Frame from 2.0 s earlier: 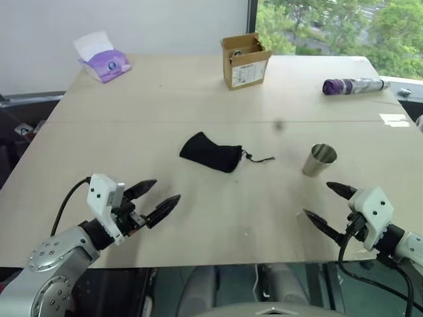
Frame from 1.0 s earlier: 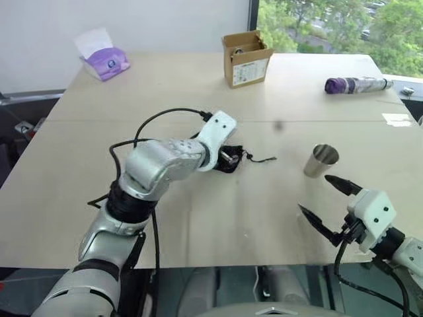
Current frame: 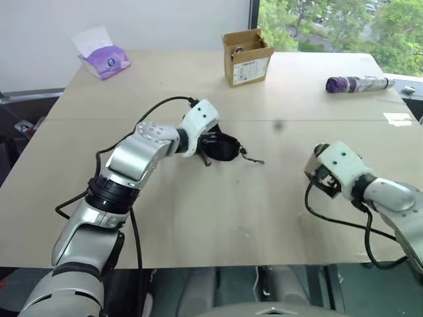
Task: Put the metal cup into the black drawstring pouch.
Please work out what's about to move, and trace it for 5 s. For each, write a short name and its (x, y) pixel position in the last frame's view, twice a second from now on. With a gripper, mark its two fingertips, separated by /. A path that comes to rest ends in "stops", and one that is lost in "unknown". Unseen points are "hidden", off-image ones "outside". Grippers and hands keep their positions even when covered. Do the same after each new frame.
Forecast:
black drawstring pouch: (211, 144) (215, 140) (219, 135) (221, 124) (221, 113) (219, 118) (214, 137) (214, 143) (215, 146) (216, 143) (214, 140)
metal cup: (321, 160) (292, 150) (256, 137) (240, 137) (237, 125) (238, 129) (253, 148) (288, 168) (297, 175) (265, 146) (245, 141)
left gripper: (232, 140)/(233, 143) (237, 135)/(238, 138) (243, 128)/(244, 132) (243, 125)/(244, 129) (243, 120)/(243, 123) (240, 122)/(241, 125) (234, 135)/(234, 139) (233, 140)/(233, 144) (234, 142)/(235, 145) (235, 138)/(236, 142) (234, 137)/(235, 140)
right gripper: (305, 170)/(329, 150) (282, 154)/(297, 143) (251, 137)/(262, 131) (233, 145)/(243, 137) (232, 130)/(241, 124) (237, 131)/(245, 125) (250, 151)/(257, 143) (284, 173)/(287, 161) (291, 183)/(293, 169) (253, 154)/(259, 142) (234, 147)/(241, 137)

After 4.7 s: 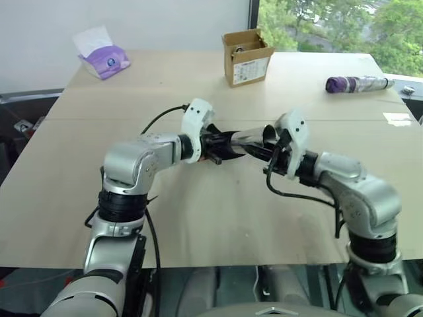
black drawstring pouch: (216, 142) (212, 138) (209, 132) (211, 117) (204, 122) (200, 131) (203, 137) (202, 138) (198, 133) (196, 138) (194, 146)
metal cup: (254, 139) (240, 142) (228, 141) (229, 130) (223, 134) hidden hidden hidden hidden hidden hidden
left gripper: (235, 137)/(236, 140) (233, 137)/(234, 140) (231, 134)/(232, 138) (232, 125)/(233, 129) (224, 124)/(224, 128) (219, 131)/(219, 134) (221, 139)/(221, 142) (221, 139)/(221, 142) (217, 132)/(218, 135) (213, 134)/(213, 137) (205, 134)/(206, 137)
right gripper: (241, 146)/(248, 135) (229, 148)/(237, 138) (219, 146)/(228, 138) (220, 135)/(229, 127) (210, 140)/(219, 131) (203, 146)/(213, 135) (206, 146)/(215, 137) (204, 146)/(213, 136) (195, 145)/(205, 134) (194, 154)/(205, 137) (206, 165)/(218, 138)

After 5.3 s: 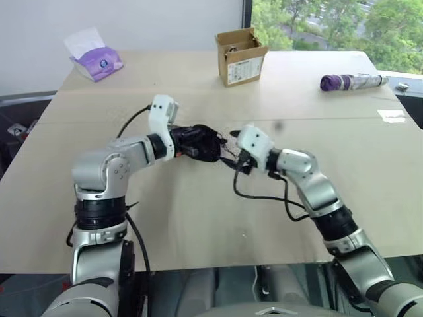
black drawstring pouch: (194, 143) (195, 141) (218, 148) (226, 150) (228, 151) (228, 151) (229, 152) (229, 153) (225, 156) (221, 158) (226, 153)
left gripper: (201, 130)/(202, 133) (198, 129)/(199, 132) (217, 125)/(228, 134) (245, 110)/(256, 125) (257, 113)/(261, 121) (260, 113)/(263, 119) (262, 112)/(265, 119) (264, 111)/(266, 119) (257, 133)/(259, 139) (251, 145)/(255, 153) (178, 164)/(195, 172)
right gripper: (219, 158)/(229, 133) (222, 147)/(224, 143) (250, 121)/(253, 117) (256, 101)/(258, 98) (257, 97)/(259, 94) (258, 97)/(261, 94) (259, 98)/(261, 94) (259, 98)/(262, 94) (290, 113)/(293, 110) (305, 134)/(309, 129) (318, 191)/(342, 176)

